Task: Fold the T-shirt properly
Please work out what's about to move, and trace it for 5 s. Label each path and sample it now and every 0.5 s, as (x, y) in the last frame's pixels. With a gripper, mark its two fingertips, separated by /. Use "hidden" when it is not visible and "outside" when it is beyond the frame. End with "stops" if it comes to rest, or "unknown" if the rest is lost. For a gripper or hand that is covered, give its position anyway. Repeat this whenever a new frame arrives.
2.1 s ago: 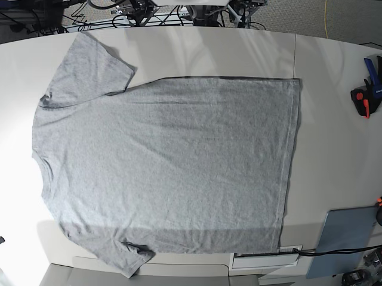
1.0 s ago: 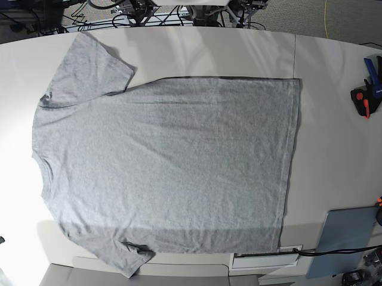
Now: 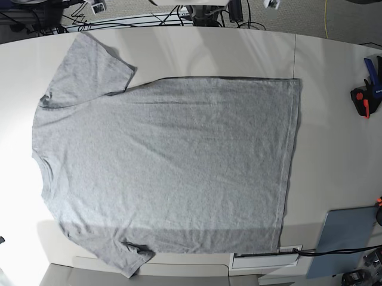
robot's left gripper: outside (293, 9)/(284, 4) (295, 56)/(288, 47) (287, 82)/(280, 70) (284, 93)/(278, 81) (284, 103)/(279, 91) (279, 93)/(278, 92) stops
robot's right gripper: outside (95, 7)/(90, 10) (84, 40)/(79, 44) (71, 52)/(65, 56) (68, 61)/(63, 65) (66, 65)/(61, 69) (71, 61)/(62, 69) (64, 58)/(57, 71) (51, 55)/(47, 68) (62, 52)/(58, 65) (64, 61)/(61, 73)

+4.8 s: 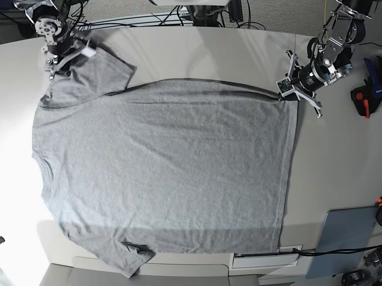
grey T-shirt: (160, 161) (160, 163) (160, 163) (161, 163) (170, 141) (174, 129) (174, 144) (174, 153) (174, 154) (174, 157) (174, 160)
robot's left gripper: (279, 93)/(279, 92) (279, 93)/(278, 92) (279, 93)/(278, 92) (279, 93)/(279, 92) (293, 64)/(293, 63) (296, 48)/(296, 47) (315, 81)/(314, 80) (306, 105)/(305, 104) (307, 114)/(306, 113) (312, 129)/(311, 128) (313, 137)/(312, 136)
robot's right gripper: (67, 56)/(64, 69) (71, 65)/(66, 77) (85, 63)/(80, 76) (85, 73)/(84, 74) (85, 45)/(85, 46) (81, 38)/(81, 39) (79, 78)/(78, 79) (80, 106)/(79, 107) (97, 120)/(96, 121) (97, 128)/(96, 129) (93, 139)/(92, 140)

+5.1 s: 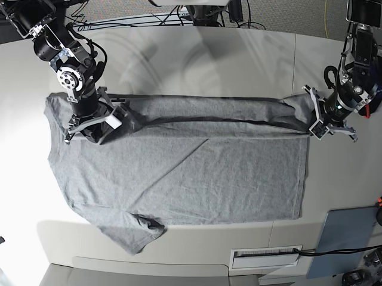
grey T-shirt: (174, 161) (174, 161) (174, 161) (174, 161) (175, 159) (176, 156) (177, 152) (181, 147) (182, 145) (181, 139) (168, 110)
robot's left gripper: (311, 136)/(310, 136) (313, 132)/(312, 131) (318, 138)/(308, 130) (308, 130)/(308, 130) (296, 123)/(296, 123) (294, 115)/(294, 115) (292, 98)/(292, 98) (299, 82)/(298, 82) (299, 83)/(298, 83) (299, 77)/(298, 77) (296, 54)/(295, 54)
robot's right gripper: (91, 138)/(91, 139) (99, 136)/(98, 137) (98, 137)/(89, 147) (73, 133)/(73, 134) (79, 122)/(79, 122) (78, 106)/(78, 106) (75, 87)/(75, 87) (73, 96)/(73, 96) (72, 101)/(72, 101) (71, 86)/(70, 86) (54, 51)/(54, 51)

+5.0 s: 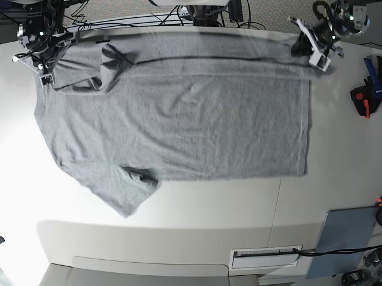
robot's left gripper: (296, 54)/(295, 54) (297, 53)/(296, 52) (313, 93)/(301, 87) (320, 138)/(308, 135) (308, 164)/(297, 163) (311, 166)/(300, 166) (291, 166)/(290, 166) stops
robot's right gripper: (54, 51)/(54, 51) (53, 54)/(52, 54) (43, 98)/(41, 99) (53, 127)/(38, 129) (76, 142)/(63, 145) (85, 142)/(72, 145) (78, 157)/(64, 161) (87, 185)/(75, 188) (98, 176)/(87, 182) (97, 178)/(86, 184) (95, 183)/(84, 187)

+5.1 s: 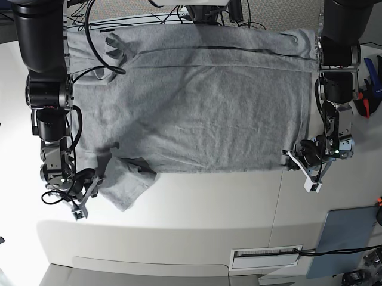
robot's left gripper: (293, 165)/(292, 165) (293, 165)/(292, 165) (293, 165)/(292, 165) (293, 165)/(292, 165) (293, 165)/(292, 165) (292, 165)/(291, 165) (292, 167)/(291, 167) (289, 161)/(288, 161) stops
robot's right gripper: (95, 188)/(83, 191) (95, 183)/(79, 187) (99, 174)/(85, 177) (90, 176)/(85, 178) (90, 174)/(75, 179) (92, 169)/(84, 171) (79, 174)/(79, 175) (71, 179)/(69, 179) (87, 182)/(75, 186) (90, 174)/(79, 176) (73, 175)/(73, 175)

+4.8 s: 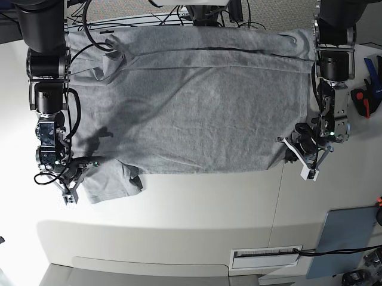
grey T-shirt: (166, 104) (167, 103) (168, 97) (169, 88) (170, 79) (169, 77) (168, 74) stops
robot's left gripper: (288, 159)/(287, 159) (294, 163)/(293, 162) (300, 144)/(299, 144) (301, 126)/(300, 125) (299, 108)/(298, 108) (300, 106)/(299, 106) (300, 104)/(299, 104) (308, 117)/(306, 117) (308, 99)/(306, 99) (318, 103)/(305, 101) (328, 78)/(317, 78)
robot's right gripper: (82, 174)/(81, 174) (74, 183)/(73, 183) (60, 165)/(59, 166) (49, 134)/(49, 135) (59, 104)/(58, 105) (57, 88)/(56, 88) (51, 86)/(50, 86) (51, 86)/(50, 86) (51, 85)/(50, 86) (52, 88)/(44, 90) (52, 89)/(44, 91)

